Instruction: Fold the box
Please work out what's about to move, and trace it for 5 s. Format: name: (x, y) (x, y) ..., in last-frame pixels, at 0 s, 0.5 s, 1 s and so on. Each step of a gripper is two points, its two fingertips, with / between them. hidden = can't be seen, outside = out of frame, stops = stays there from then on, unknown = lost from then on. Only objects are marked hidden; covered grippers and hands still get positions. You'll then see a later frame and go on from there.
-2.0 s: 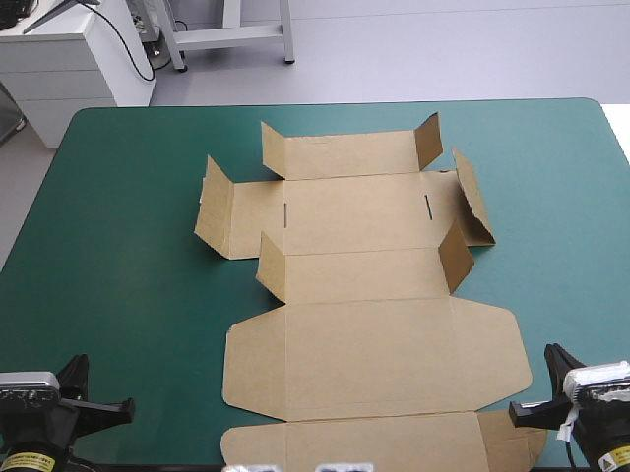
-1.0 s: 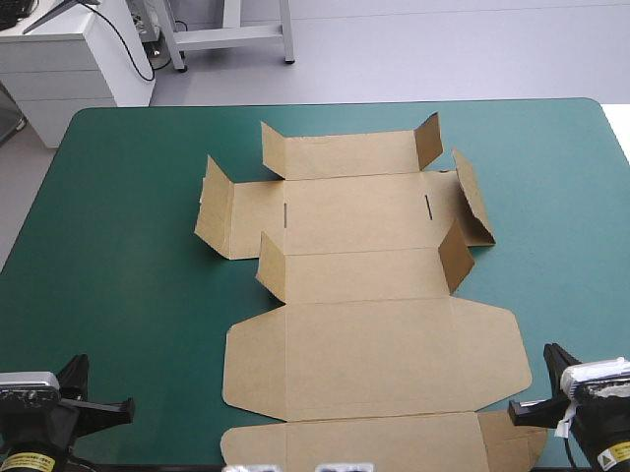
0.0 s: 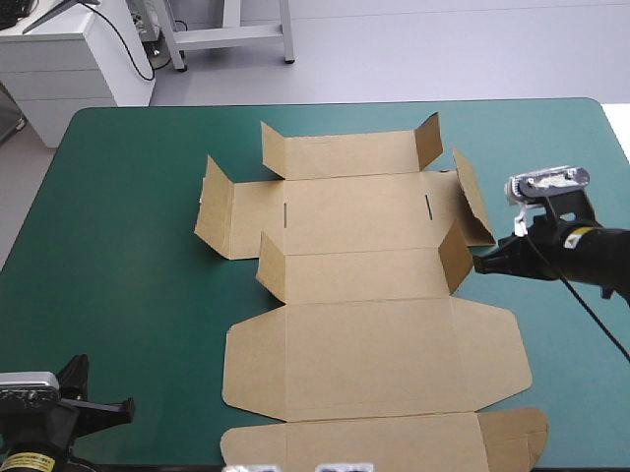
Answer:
brown cardboard box: (366, 303) (366, 303) (366, 303) (366, 303) (376, 309) (365, 294) (359, 294) (344, 284) (338, 289) stops
right gripper: (499, 245)/(504, 238) (470, 236)/(485, 232) (449, 247)/(475, 243) (445, 258)/(475, 254) (453, 256)/(465, 253) (412, 203)/(416, 197) (370, 200)/(371, 194) (349, 195)/(350, 189) (344, 198)/(345, 192) (357, 176)/(361, 165) (372, 150)/(379, 134)

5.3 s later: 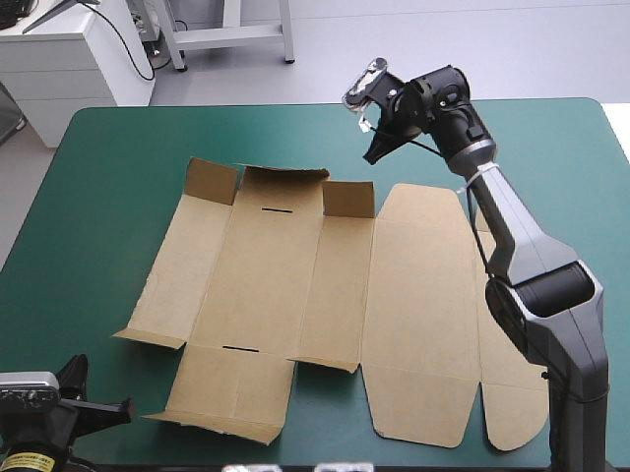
left gripper: (77, 356)/(86, 356) (76, 324)/(84, 324) (75, 291)/(83, 293) (93, 273)/(98, 277) (124, 264)/(125, 271) (140, 259)/(133, 268) (166, 269)/(147, 281) (196, 277)/(165, 289) (203, 275)/(176, 285) (193, 275)/(188, 279) (210, 236)/(204, 239)
right gripper: (380, 137)/(389, 117) (423, 164)/(437, 153) (467, 191)/(485, 189) (497, 230)/(516, 230) (517, 278)/(537, 274) (533, 302)/(552, 297) (537, 305)/(557, 299) (537, 306)/(557, 300) (537, 306)/(557, 300) (538, 306)/(557, 300) (541, 309)/(561, 303)

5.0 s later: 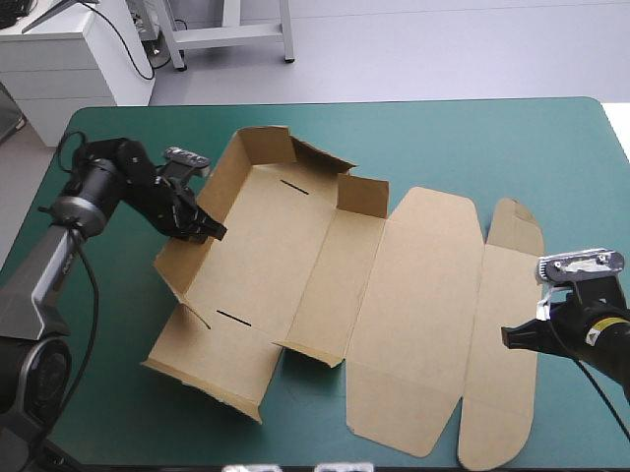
brown cardboard box: (348, 292) (359, 322) (335, 309) (337, 309) (336, 313) (342, 319) stops
left gripper: (208, 237)/(202, 240) (244, 220)/(239, 216) (272, 181)/(269, 175) (287, 170)/(285, 168) (282, 181)/(283, 189) (302, 190)/(302, 197) (309, 193)/(309, 200) stops
right gripper: (541, 309)/(561, 303) (542, 312)/(562, 306) (542, 314)/(562, 308) (542, 313)/(562, 308) (539, 296)/(559, 291) (527, 224)/(545, 218) (492, 174)/(509, 170) (474, 175)/(492, 173) (464, 201)/(479, 201) (452, 230)/(462, 233) (439, 259)/(445, 264)

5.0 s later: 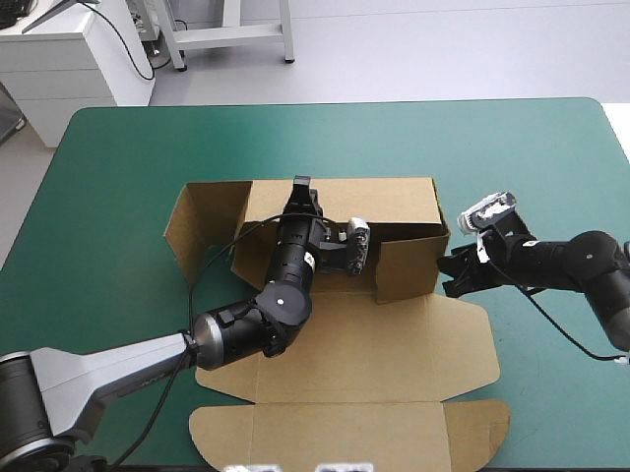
brown cardboard box: (341, 322) (341, 322) (340, 322) (340, 322) (345, 321) (351, 315) (352, 304) (353, 297) (360, 299) (364, 301) (364, 279)
left gripper: (306, 193)/(306, 200) (306, 193)/(306, 200) (306, 193)/(306, 200) (305, 193)/(305, 200) (311, 187)/(308, 210) (319, 192)/(313, 232) (325, 236)/(321, 269) (312, 254)/(311, 275) (203, 188)/(201, 198) (123, 195)/(122, 204) (112, 215)/(112, 223)
right gripper: (438, 262)/(443, 267) (422, 275)/(428, 281) (415, 268)/(429, 267) (412, 249)/(440, 237) (418, 238)/(440, 227) (423, 228)/(434, 223) (416, 209)/(425, 204) (413, 197)/(422, 192) (423, 200)/(431, 196) (426, 202)/(434, 197) (435, 183)/(444, 180)

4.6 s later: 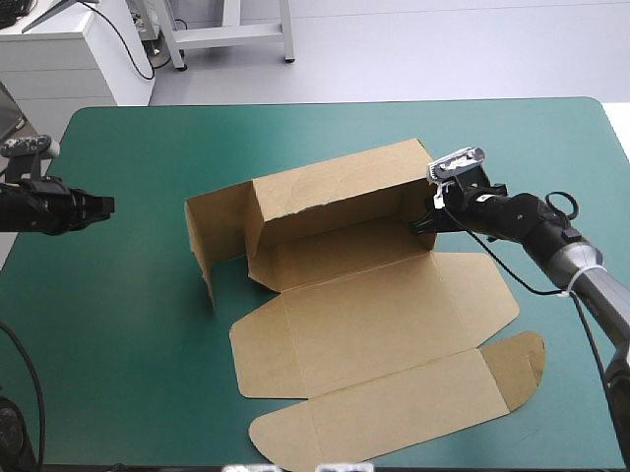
brown cardboard box: (364, 301) (364, 270) (361, 265) (360, 283) (361, 304) (365, 308) (370, 307) (368, 305) stops
left gripper: (106, 207)/(105, 215) (115, 218)/(115, 227) stops
right gripper: (426, 202)/(434, 197) (439, 175)/(448, 172) (445, 170)/(453, 168) (447, 188)/(456, 186) (451, 212)/(460, 210) (444, 210)/(452, 209) (433, 202)/(441, 200) (415, 186)/(445, 184) (416, 195)/(442, 193) (421, 209)/(438, 207) (427, 217)/(436, 214)

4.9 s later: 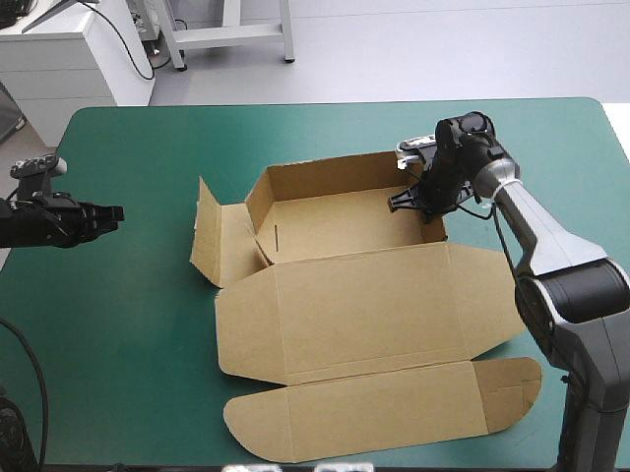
brown cardboard box: (366, 306) (363, 289) (360, 273) (360, 259) (371, 254) (382, 249) (385, 244) (385, 240) (384, 236) (381, 233) (378, 230)
left gripper: (116, 219)/(116, 228) (121, 217)/(121, 226) (125, 215)/(125, 224) (137, 212)/(137, 221) (171, 206)/(172, 214) (206, 200)/(207, 208) (232, 190)/(233, 198) (242, 173)/(244, 181) (248, 161)/(250, 170) (262, 164)/(264, 172) (277, 166)/(279, 174)
right gripper: (425, 221)/(434, 218) (436, 201)/(445, 198) (447, 181)/(456, 178) (456, 165)/(465, 162) (459, 162)/(467, 159) (461, 159)/(470, 156) (457, 156)/(466, 153) (454, 155)/(463, 152) (451, 153)/(460, 150) (443, 149)/(452, 146) (435, 144)/(444, 141)

